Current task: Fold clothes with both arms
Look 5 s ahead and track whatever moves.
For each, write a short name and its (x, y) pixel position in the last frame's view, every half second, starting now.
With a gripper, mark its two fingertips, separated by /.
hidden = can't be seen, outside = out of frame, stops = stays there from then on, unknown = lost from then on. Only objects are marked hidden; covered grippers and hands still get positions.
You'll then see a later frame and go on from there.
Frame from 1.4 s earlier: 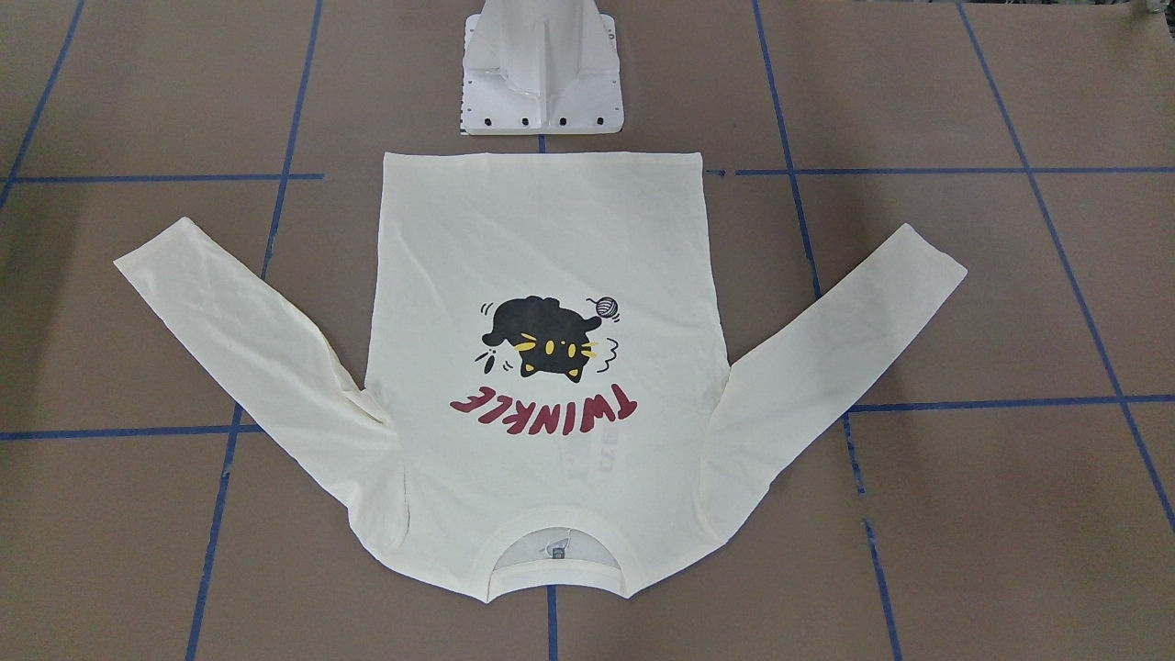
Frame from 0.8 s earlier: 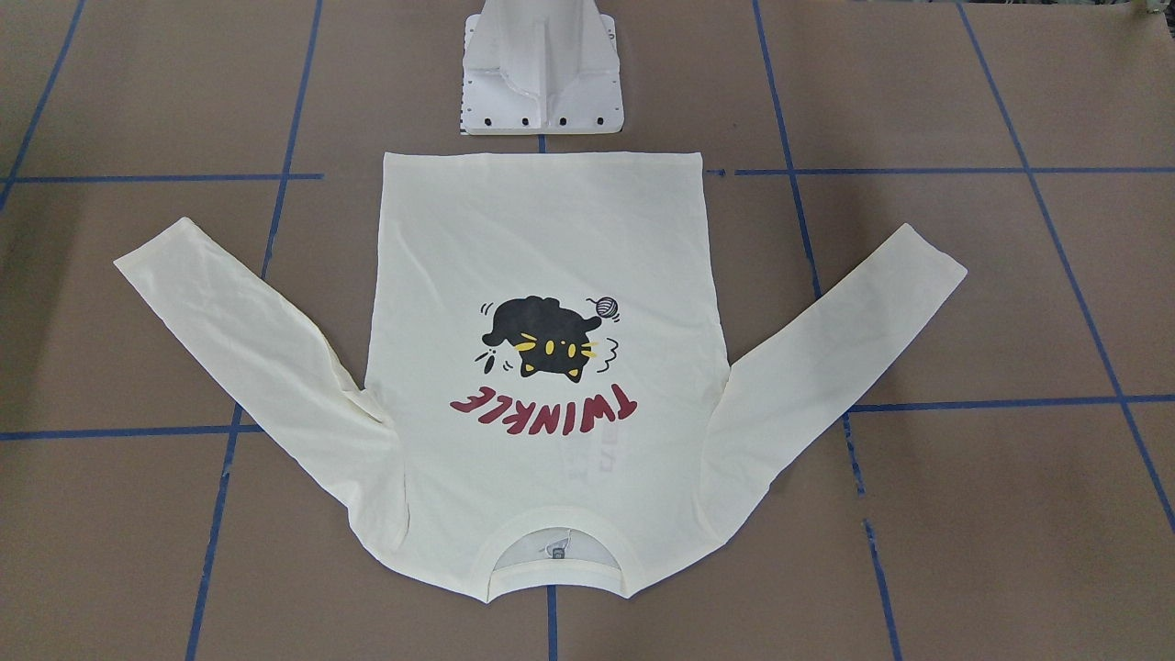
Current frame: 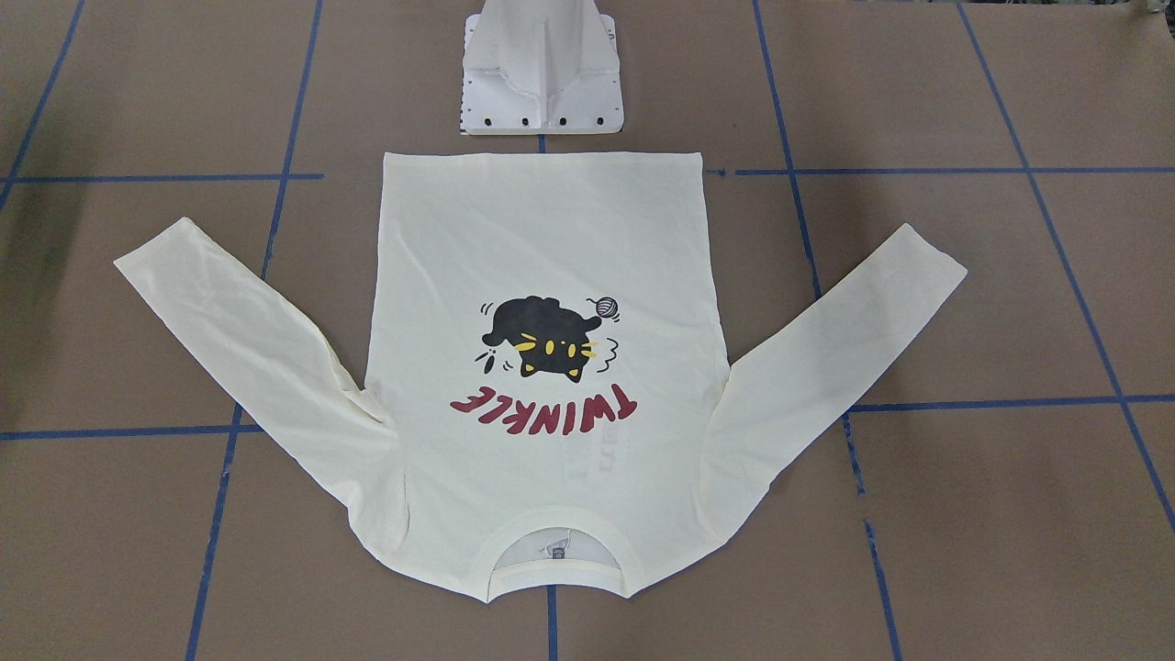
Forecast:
cream long-sleeved cat shirt: (547, 371) (547, 371) (547, 371) (547, 371) (547, 371) (547, 371) (547, 371) (556, 374) (566, 377) (572, 377) (577, 376)
robot's left gripper: outside outside outside/(1173, 262) stops
robot's right gripper: outside (80, 296)/(28, 293) (142, 279)/(106, 268) (159, 260)/(124, 251) (147, 254)/(116, 246) (139, 263)/(118, 257) (128, 261)/(128, 261) (191, 260)/(190, 260) (388, 300)/(387, 300) (602, 364)/(602, 364) (694, 368)/(693, 368)

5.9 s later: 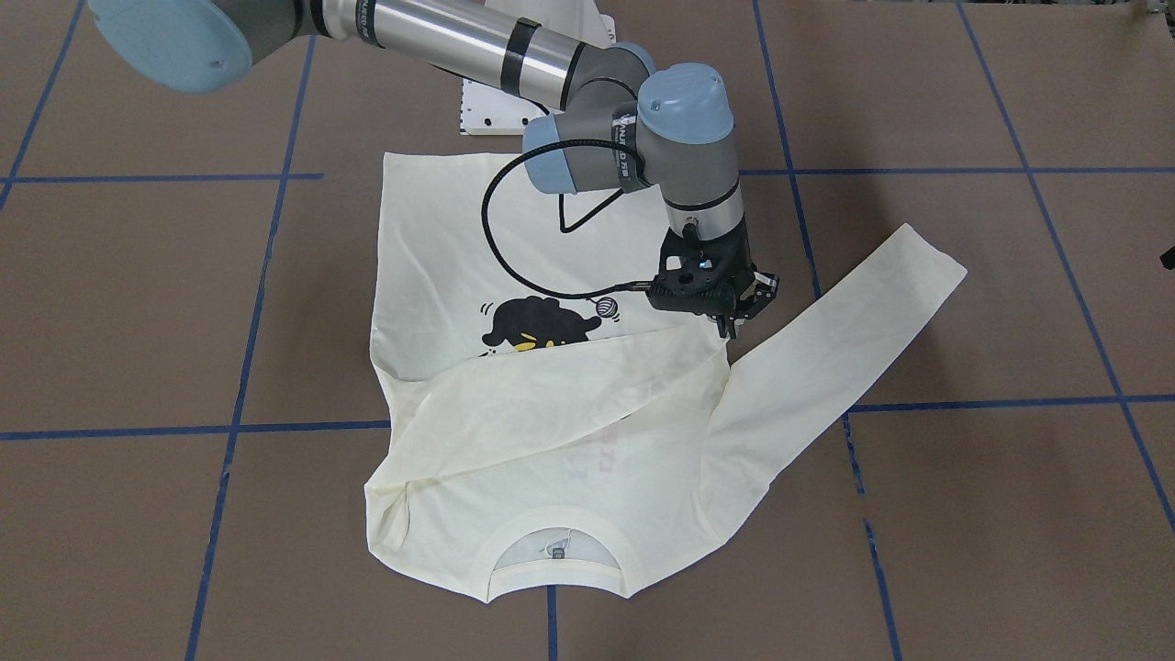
cream long-sleeved cat shirt: (580, 375) (580, 375) (580, 375) (580, 375) (580, 375) (580, 375) (580, 375) (580, 375) (577, 375) (568, 377) (556, 378)
robot's left gripper: outside/(1166, 266) outside/(1148, 266) (1103, 295)/(1050, 282) (1003, 285)/(958, 279) (979, 275)/(943, 270) (972, 273)/(939, 269) (970, 273)/(941, 270) (955, 272)/(953, 271) (922, 249)/(921, 249) (779, 270)/(779, 270) (553, 300)/(553, 300)
robot's right gripper: (732, 334)/(729, 334) (772, 325)/(720, 321) (707, 310)/(636, 300) (517, 298)/(455, 285) (487, 295)/(427, 283) (484, 295)/(424, 282) (483, 293)/(422, 280) (478, 282)/(417, 269) (456, 266)/(396, 254) (352, 263)/(293, 251) (289, 272)/(231, 258)

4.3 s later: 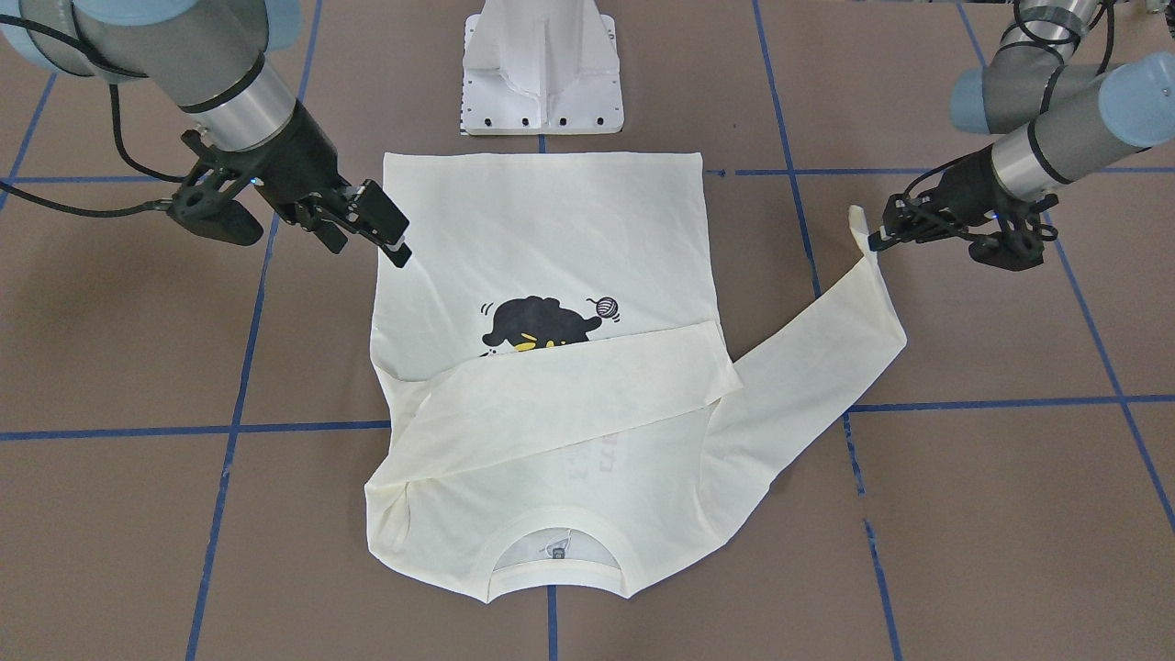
robot's left gripper: (867, 249)/(867, 249) (657, 291)/(657, 291) (456, 302)/(455, 302) (405, 316)/(405, 316) (408, 314)/(394, 313) (521, 261)/(481, 254) (607, 234)/(567, 226) (626, 235)/(586, 227) stops
robot's right gripper: (403, 262)/(344, 250) (307, 269)/(248, 256) (281, 272)/(222, 258) (277, 272)/(219, 259) (287, 271)/(228, 258) (376, 249)/(319, 235) (439, 178)/(390, 160) (414, 157)/(377, 137) (405, 157)/(373, 139) (403, 159)/(377, 145) (397, 163)/(380, 153)

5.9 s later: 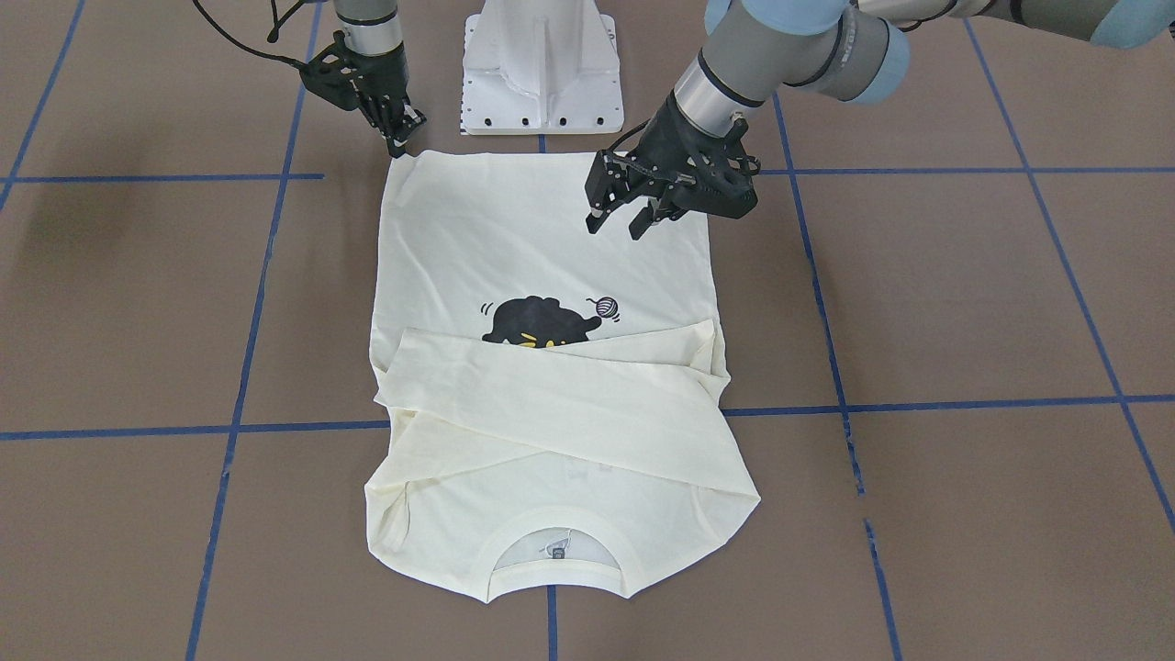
cream long-sleeved cat shirt: (551, 378) (551, 378) (551, 378) (551, 378) (551, 378) (551, 378) (551, 378) (551, 378) (552, 364) (554, 337) (557, 349)
robot's left gripper: (629, 237)/(590, 231) (650, 213)/(613, 212) (701, 173)/(672, 177) (706, 170)/(679, 178) (705, 162)/(680, 170) (706, 160)/(682, 169) (704, 158)/(682, 166) (699, 162)/(689, 166) (691, 149)/(690, 150) (692, 105)/(691, 105) (698, 128)/(697, 128)
robot's right gripper: (398, 156)/(398, 156) (396, 158)/(396, 158) (388, 158)/(387, 158) (388, 157)/(387, 157) (388, 157)/(388, 157) (388, 156)/(388, 156) (389, 155)/(388, 155) (389, 155)/(389, 155) (391, 151)/(391, 151) (390, 105)/(390, 105) (375, 138)/(375, 138)

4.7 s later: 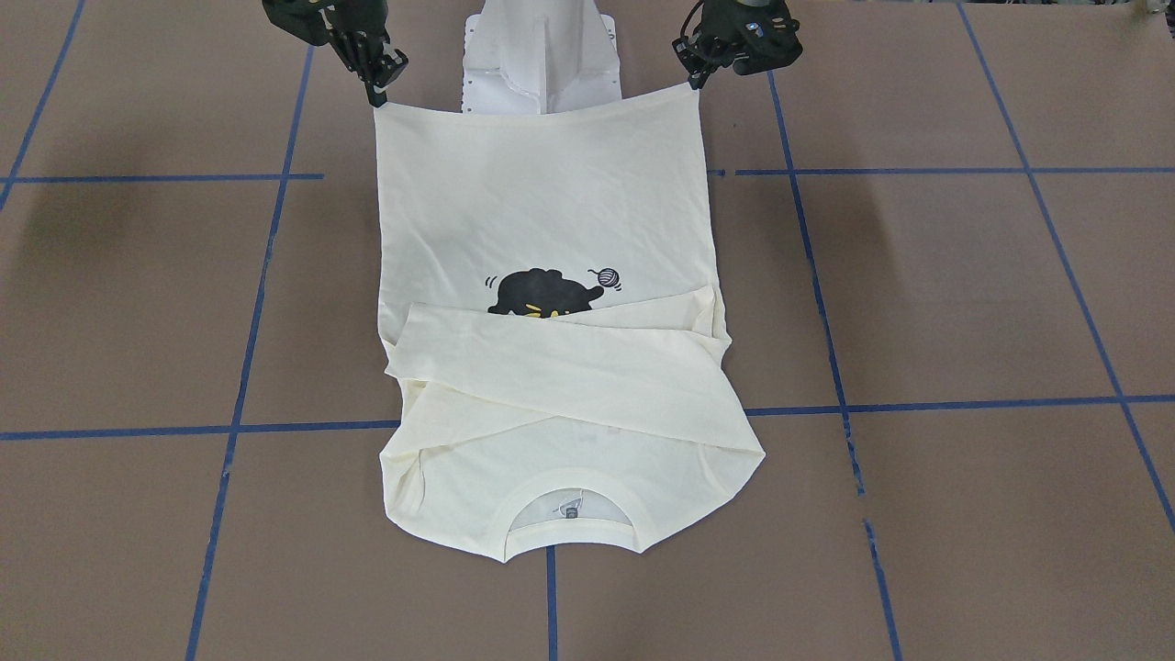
cream long-sleeved cat shirt: (554, 327) (559, 363) (564, 398) (569, 411) (572, 420) stops
robot's left gripper: (692, 91)/(691, 91) (698, 182)/(697, 182) (756, 307)/(755, 307) (780, 400)/(779, 400) (782, 453)/(781, 453) (785, 458)/(781, 459) (792, 459)/(770, 462) (802, 435)/(779, 436) stops
robot's right gripper: (379, 106)/(379, 106) (378, 172)/(378, 172) (358, 300)/(358, 300) (374, 424)/(374, 424) (373, 473)/(373, 473) (377, 499)/(377, 499) (393, 497)/(386, 494) (392, 394)/(359, 379) (395, 331)/(365, 309) (404, 329)/(375, 305) (401, 332)/(375, 312)

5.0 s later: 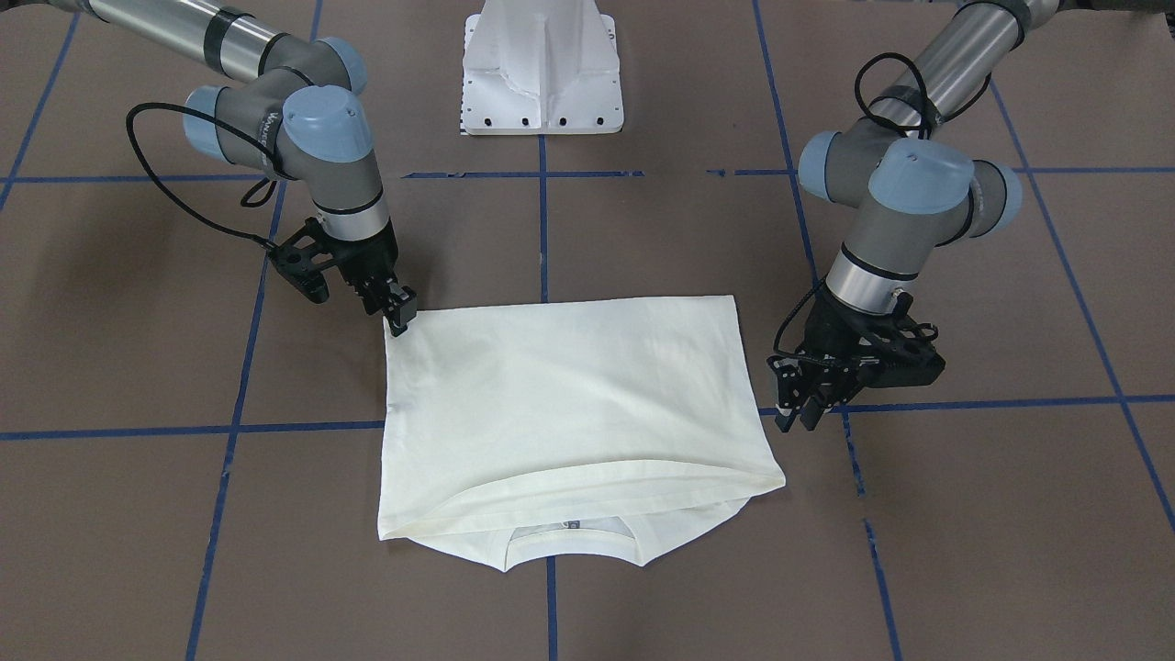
cream long-sleeved cat shirt: (571, 426) (571, 426) (529, 377) (490, 327) (473, 292) (457, 257) (457, 257) (457, 257) (459, 259) (501, 308) (543, 356)
robot's left gripper: (805, 428)/(780, 430) (807, 429)/(783, 431) (802, 425)/(778, 426) (770, 375)/(743, 374) (683, 296)/(654, 295) (658, 257)/(629, 264) (658, 254)/(630, 263) (658, 256)/(637, 263) (653, 266)/(652, 267) (687, 325)/(686, 325) (695, 471)/(694, 471)
robot's right gripper: (401, 333)/(375, 312) (392, 322)/(391, 321) (378, 274)/(377, 274) (384, 121)/(383, 121) (402, 67)/(385, 59) (385, 126)/(341, 98) (372, 173)/(325, 144) (374, 184)/(327, 155) (373, 186)/(327, 156) (375, 187)/(328, 157) (400, 189)/(352, 160)

